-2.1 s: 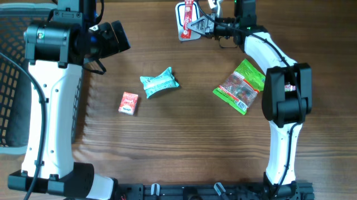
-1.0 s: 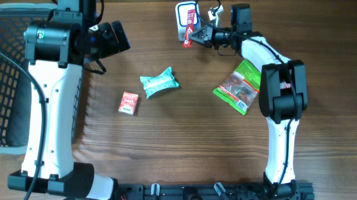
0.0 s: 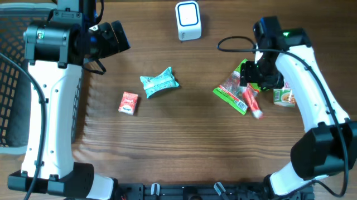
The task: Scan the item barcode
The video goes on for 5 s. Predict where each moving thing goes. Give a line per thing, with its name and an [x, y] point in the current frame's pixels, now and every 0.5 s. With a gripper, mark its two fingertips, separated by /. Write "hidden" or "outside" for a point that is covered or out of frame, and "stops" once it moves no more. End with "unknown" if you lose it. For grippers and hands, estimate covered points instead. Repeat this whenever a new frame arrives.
long red sachet: [250, 100] [254, 114] [254, 114] [254, 114] [254, 114] [254, 114] hidden hidden hidden hidden [254, 114]
teal packet: [160, 83] [160, 83] [160, 83] [163, 86] [169, 90] [170, 86] [174, 80] [175, 78] [175, 78] [177, 77] [180, 79]
right gripper: [244, 86]/[263, 87] [200, 86]/[203, 74] [165, 79]/[165, 72] [160, 80]/[156, 72] [167, 85]/[158, 75] [161, 97]/[160, 86] [165, 93]/[162, 85] [172, 91]/[163, 80] [170, 96]/[162, 84] [175, 96]/[168, 86] [182, 97]/[177, 89]

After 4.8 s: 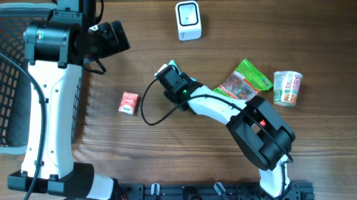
long red sachet: [254, 114] hidden hidden [254, 114] [254, 114] [254, 114] [254, 114] [254, 114] [254, 114] [254, 114] [254, 123]
teal packet: [179, 77] [182, 82] [185, 86] [182, 69] [177, 32] [181, 15] [188, 14] [190, 8] [206, 21] [241, 62] [255, 96]
right gripper: [180, 96]/[173, 87] [186, 99]/[182, 93] [191, 103]/[191, 99] [188, 82]/[189, 79] [180, 41]/[181, 39] [182, 22]/[183, 20] [188, 19]/[188, 17] [190, 11]/[190, 9] [206, 23]/[206, 20] [240, 63]/[242, 62] [244, 85]/[263, 85]

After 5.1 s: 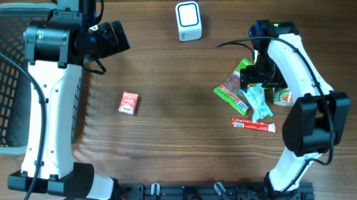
small red tissue pack: [128, 103] [128, 103] [128, 103] [128, 103] hidden hidden hidden hidden [154, 104] [174, 88] [203, 82]
right gripper: [244, 89]/[266, 89] [192, 66]/[196, 54] [160, 87]/[159, 76] [127, 108]/[121, 97] [130, 115]/[126, 105] [148, 114]/[144, 104] [154, 111]/[151, 102] [155, 108]/[155, 101] [157, 105]/[158, 100] [179, 88]/[179, 85] [207, 84]/[207, 82]

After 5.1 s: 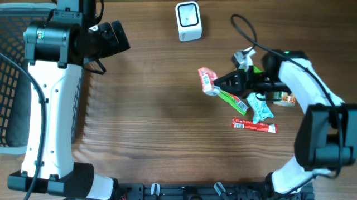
small red tissue pack: [209, 81] [213, 86] [213, 86] [213, 84] [220, 73] [228, 36] hidden hidden hidden hidden [227, 99]
right gripper: [214, 83]/[214, 82] [218, 88]/[218, 86] [218, 87]/[218, 86] [217, 86]/[217, 84] [225, 74]/[225, 72] [230, 37]/[230, 35] [203, 10]/[204, 7] [184, 6]/[187, 4] [195, 31]/[198, 29] [212, 71]/[216, 69] [223, 90]/[230, 89]

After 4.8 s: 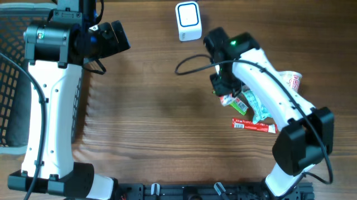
small red tissue pack: [227, 97] [228, 103] [228, 109] stops
right gripper: [223, 95]/[227, 93] [223, 83]/[236, 82] [223, 72]/[242, 71] [221, 65]/[241, 64] [219, 58]/[240, 57] [219, 58]/[240, 57] [219, 58]/[240, 57] [234, 46]/[259, 47] [283, 62]/[328, 61] [309, 95]/[352, 95] [285, 100]/[326, 95]

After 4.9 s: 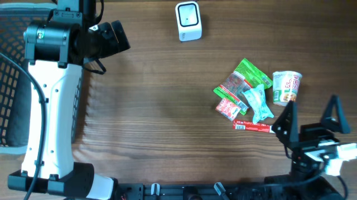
left gripper: [124, 40]/[97, 49] [124, 40]/[97, 49] [124, 40]/[97, 49] [124, 40]/[97, 49] [109, 75]/[78, 84] [90, 118]/[55, 128] [71, 161]/[31, 172] [79, 142]/[38, 143] [95, 110]/[56, 105] [114, 100]/[84, 100] [124, 105]/[94, 105]
right gripper: [292, 101]/[335, 95] [258, 98]/[292, 97] [254, 101]/[288, 98] [250, 103]/[284, 99] stops

